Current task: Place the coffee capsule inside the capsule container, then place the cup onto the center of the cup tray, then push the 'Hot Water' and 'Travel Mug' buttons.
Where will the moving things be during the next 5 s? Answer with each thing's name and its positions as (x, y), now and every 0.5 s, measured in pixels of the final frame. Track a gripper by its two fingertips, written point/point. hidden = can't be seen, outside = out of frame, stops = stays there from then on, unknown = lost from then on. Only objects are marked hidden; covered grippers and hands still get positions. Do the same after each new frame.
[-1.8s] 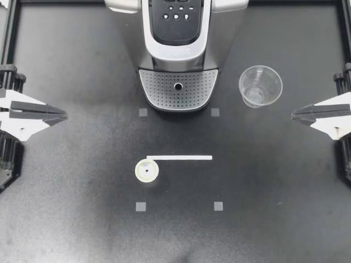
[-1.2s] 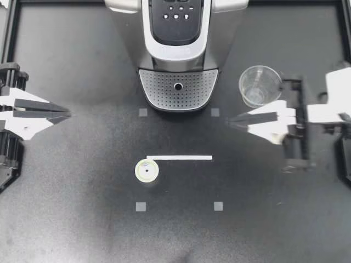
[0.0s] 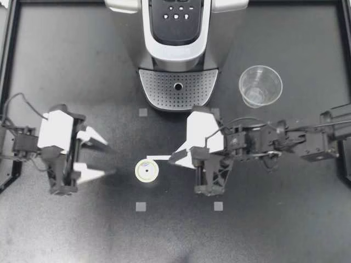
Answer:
white coffee capsule: (147, 170) (147, 170) (147, 170) (148, 170) (148, 170) (146, 170) (145, 170) (145, 168) (146, 165) (143, 160) (142, 158)
robot's left gripper: (117, 152)/(114, 175) (136, 149)/(131, 187) (140, 155)/(135, 193) (148, 153)/(143, 191) (153, 152)/(148, 190) (156, 153)/(152, 190) (149, 155)/(145, 189) (152, 154)/(148, 188) (152, 157)/(150, 181) (146, 149)/(145, 174) (146, 148)/(144, 173)
robot's right gripper: (172, 158)/(172, 158) (168, 167)/(168, 167) (164, 169)/(164, 169) (163, 169)/(163, 169) (161, 169)/(161, 169) (159, 170)/(159, 170) (159, 170)/(159, 170) (162, 170)/(162, 170) (160, 166)/(160, 166) (177, 86)/(177, 86) (183, 56)/(183, 56)

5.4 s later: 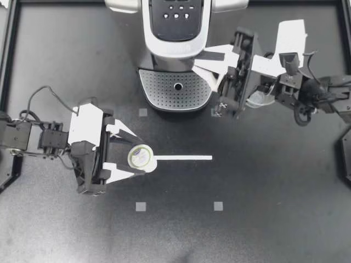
white coffee capsule: (142, 158) (142, 158) (142, 158) (144, 151) (153, 115) (162, 80) (168, 59) (170, 55) (172, 53) (174, 51) (176, 49)
coffee machine lid with silver handle: (176, 25) (176, 18) (176, 12) (176, 7) stops
robot's left gripper: (146, 148)/(144, 173) (146, 148)/(144, 173) (146, 148)/(144, 173) (146, 147)/(145, 173) (165, 126)/(160, 158) (165, 60)/(160, 93) (174, 43)/(171, 74) (173, 43)/(171, 72) (177, 34)/(175, 79) (173, 30)/(173, 77) (138, 61)/(142, 114)
robot's right gripper: (185, 49)/(185, 49) (191, 1)/(191, 1) outside outside outside outside outside outside outside outside outside

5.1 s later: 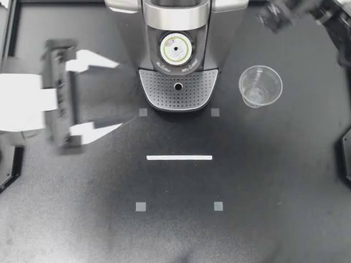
coffee machine lid with silver handle: (176, 7) (176, 7) (176, 7) (176, 20) (175, 21) (176, 24) stops
robot's left gripper: (128, 72)/(130, 126) (101, 120)/(96, 151) (99, 129)/(96, 146) (100, 130)/(96, 147) (100, 131)/(97, 148) (100, 132)/(97, 148) (101, 136)/(97, 152) (103, 140)/(99, 156) stops
robot's right gripper: outside outside outside outside (197, 4)/(197, 4) (213, 22)/(213, 22) (276, 62)/(276, 62) (298, 85)/(298, 85) (287, 86)/(299, 91) (281, 84)/(294, 89) (277, 85)/(288, 89)

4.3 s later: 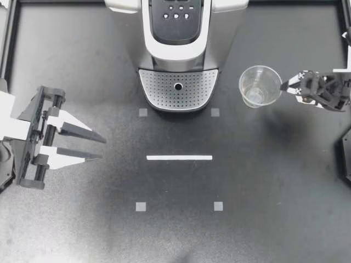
clear plastic cup: (260, 87) (259, 86) (258, 84) (244, 83) (212, 80) (191, 77) (188, 77) stops
robot's left gripper: (104, 142)/(100, 158) (104, 142)/(100, 158) (103, 143)/(100, 158) (103, 143)/(100, 158) (103, 144)/(99, 160) (102, 145)/(98, 160) (101, 145)/(98, 160) (101, 145)/(97, 160) (101, 145)/(98, 160) (101, 144)/(98, 159) (107, 115)/(106, 130)
robot's right gripper: (282, 84)/(295, 88) (277, 84)/(291, 88) (281, 87)/(284, 87) (270, 80)/(271, 81) (233, 76)/(234, 76) (209, 75)/(210, 75) (207, 73)/(208, 73) (201, 70)/(210, 74) (200, 68)/(213, 74) (221, 75)/(234, 76) (225, 87)/(230, 68)

